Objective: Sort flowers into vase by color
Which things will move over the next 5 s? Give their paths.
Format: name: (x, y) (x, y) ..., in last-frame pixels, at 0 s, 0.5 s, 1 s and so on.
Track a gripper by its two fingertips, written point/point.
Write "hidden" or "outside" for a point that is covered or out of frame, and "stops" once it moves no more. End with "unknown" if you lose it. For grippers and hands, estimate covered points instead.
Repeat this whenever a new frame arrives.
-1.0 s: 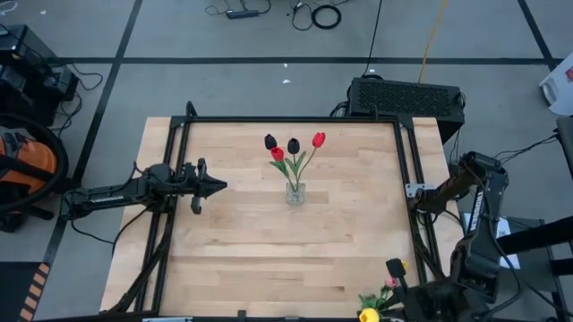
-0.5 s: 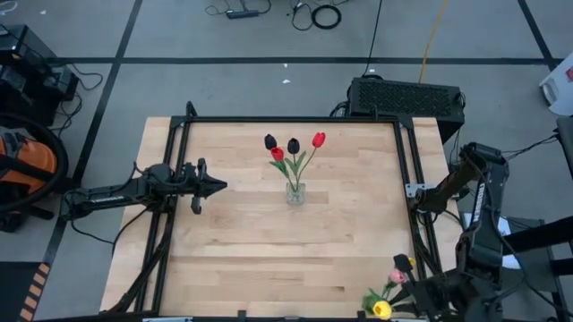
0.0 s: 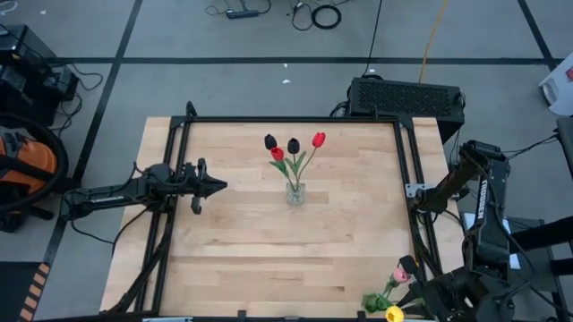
green glass vase: (372, 303) (372, 302) (372, 301) (366, 289) (362, 281) (361, 282) (361, 286) stops
yellow tulip: (390, 311) (391, 309) (391, 306) (384, 292) (379, 284) (381, 279) (372, 286) (358, 282) stops
pink tulip: (395, 284) (394, 282) (394, 280) (389, 268) (386, 261) (383, 259) (386, 261) stops
orange-yellow tulip: (398, 276) (399, 274) (399, 273) (397, 263) (397, 257) (397, 255) (397, 259) (391, 259) stops
pink tulip: (419, 303) hidden hidden hidden hidden hidden hidden (408, 286) stops
robot's right gripper: (391, 312)/(391, 311) (390, 308)/(389, 304) (389, 301)/(388, 301) (382, 288)/(381, 287) (376, 280)/(376, 279) (380, 284)/(378, 278) (385, 285)/(382, 274) (401, 291)/(395, 279) (397, 253)/(394, 239) (357, 206)/(357, 206) (321, 185)/(321, 185)

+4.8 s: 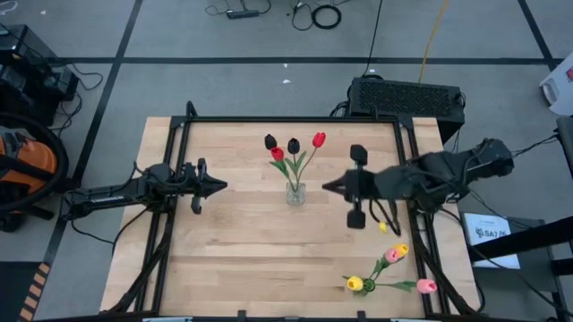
robot's right gripper: (324, 191)/(324, 191) (332, 179)/(332, 179) (346, 191)/(346, 191) (361, 182)/(361, 182) stops

